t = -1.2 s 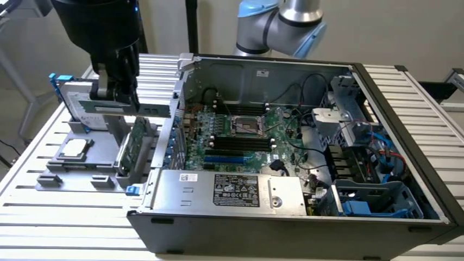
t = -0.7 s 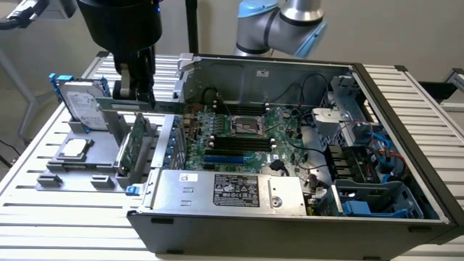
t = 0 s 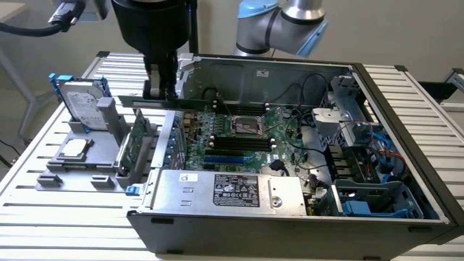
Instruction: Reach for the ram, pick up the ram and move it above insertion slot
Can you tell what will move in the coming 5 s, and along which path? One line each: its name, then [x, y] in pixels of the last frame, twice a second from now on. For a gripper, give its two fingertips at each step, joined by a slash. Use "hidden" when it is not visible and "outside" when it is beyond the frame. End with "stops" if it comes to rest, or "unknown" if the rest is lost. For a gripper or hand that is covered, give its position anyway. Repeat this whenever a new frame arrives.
green RAM module: [162, 104] [177, 103] [191, 103] [206, 103] [214, 98] [220, 94] [224, 89] [230, 85] [235, 83] [239, 82] [242, 82]
gripper: [171, 104]/[171, 106] [186, 104]/[186, 105] [201, 104]/[201, 106] [215, 104]/[215, 106] [224, 101]/[224, 103] [228, 96]/[228, 97] [232, 91]/[232, 92] [237, 86]/[237, 88] [242, 84]/[242, 85] [247, 82]/[248, 84] [250, 83]/[250, 84]

